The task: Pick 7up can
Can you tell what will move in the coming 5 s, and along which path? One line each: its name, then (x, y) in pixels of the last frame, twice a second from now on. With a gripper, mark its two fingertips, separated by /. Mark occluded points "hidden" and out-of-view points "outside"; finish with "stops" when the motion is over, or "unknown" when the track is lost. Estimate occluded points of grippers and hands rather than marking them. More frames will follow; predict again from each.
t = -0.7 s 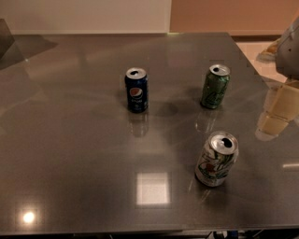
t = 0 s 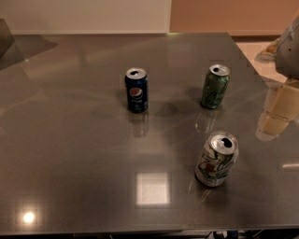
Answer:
white 7up can: (217, 159) (217, 159) (217, 159) (217, 159) (217, 159) (217, 159) (217, 159) (218, 158) (222, 147) (222, 130) (214, 105)
robot gripper: (256, 59)/(263, 138) (246, 83)/(260, 166) (235, 108)/(256, 195) (226, 118)/(246, 204) (221, 122)/(238, 208) (216, 122)/(232, 207) (214, 132)/(222, 191) (214, 140)/(214, 172) (219, 127)/(217, 161) (219, 107)/(217, 143) (214, 78)/(209, 118)

